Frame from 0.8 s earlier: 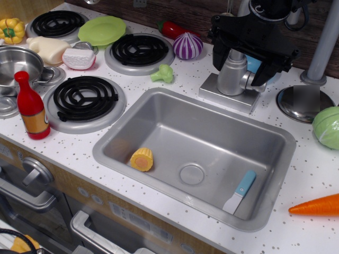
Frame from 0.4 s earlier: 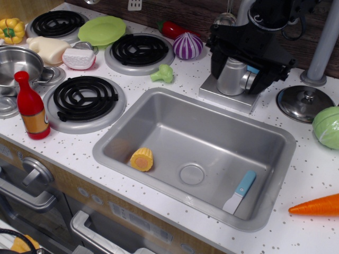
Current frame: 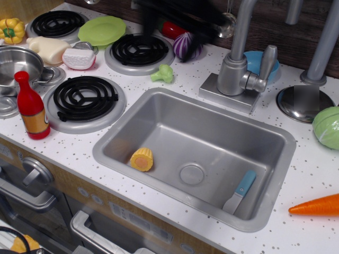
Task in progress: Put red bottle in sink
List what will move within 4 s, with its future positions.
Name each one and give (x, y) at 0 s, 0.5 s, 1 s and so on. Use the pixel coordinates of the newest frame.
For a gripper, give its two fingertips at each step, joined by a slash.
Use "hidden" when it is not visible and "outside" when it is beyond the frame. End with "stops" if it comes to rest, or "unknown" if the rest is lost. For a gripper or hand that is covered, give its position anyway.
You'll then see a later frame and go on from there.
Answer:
red bottle with orange label: (33, 110) (33, 110) (33, 110) (33, 110) (32, 108) (51, 101) (108, 106) (185, 131) (198, 148)
black robot gripper: (147, 44)/(184, 60) (86, 52)/(121, 69) (25, 59)/(58, 78) (4, 74)/(32, 92) (11, 90)/(30, 101) (38, 83)/(50, 90) (98, 86)/(113, 93) (178, 115)/(196, 122) (180, 128)/(208, 135)

